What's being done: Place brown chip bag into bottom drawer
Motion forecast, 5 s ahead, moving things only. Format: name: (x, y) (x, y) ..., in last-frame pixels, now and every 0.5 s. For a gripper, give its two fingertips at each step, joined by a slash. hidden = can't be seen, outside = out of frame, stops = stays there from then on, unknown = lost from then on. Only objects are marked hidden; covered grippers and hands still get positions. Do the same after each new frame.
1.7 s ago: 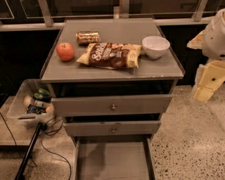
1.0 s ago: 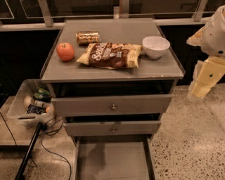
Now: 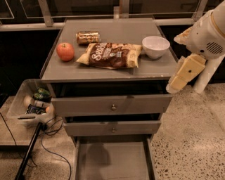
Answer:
robot gripper: (171, 90)/(175, 39) (163, 85)/(168, 34) (151, 71)/(158, 22) (137, 59)/(147, 13) (127, 59)/(136, 16) (119, 60)/(127, 20) (117, 63)/(124, 26) (115, 66)/(123, 32) (114, 68)/(122, 36) (113, 69)/(121, 39) (113, 70)/(120, 41)

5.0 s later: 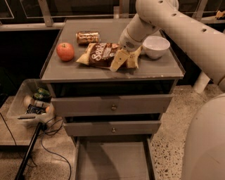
brown chip bag: (110, 56) (110, 55) (109, 54) (108, 54) (114, 56) (121, 58) (128, 61) (134, 66) (136, 75) (138, 85) (133, 105)
robot gripper: (113, 70)/(120, 41) (113, 65)/(119, 44) (114, 61)/(117, 48) (114, 58)/(116, 50) (121, 57)/(123, 50) (129, 58)/(131, 51) (136, 58)/(138, 52) (142, 62)/(144, 55) (145, 71)/(147, 65) (147, 81)/(149, 74) (142, 102)/(143, 94)

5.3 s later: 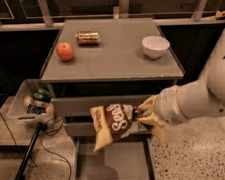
brown chip bag: (127, 123) (122, 136) (120, 142) (119, 143) (117, 145) (115, 148) (115, 148) (114, 150) (113, 156) (112, 161) (113, 163)
robot gripper: (135, 119)/(136, 111) (131, 133)/(132, 125) (128, 140)/(129, 133) (126, 141)/(127, 134) (124, 143)/(124, 137) (122, 146)/(122, 139) (123, 147)/(123, 140) (122, 148)/(122, 142) (120, 154)/(120, 148) (118, 159)/(119, 154) (119, 162)/(120, 157)

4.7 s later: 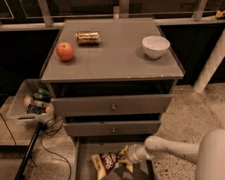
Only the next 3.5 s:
brown chip bag: (112, 163) (114, 164) (116, 165) stops
robot gripper: (118, 161)/(118, 155) (120, 162)/(120, 157) (122, 164)/(123, 159) (122, 165)/(123, 160) (122, 165)/(123, 160) (121, 166)/(123, 160) (121, 168)/(123, 159) (120, 172)/(125, 156)

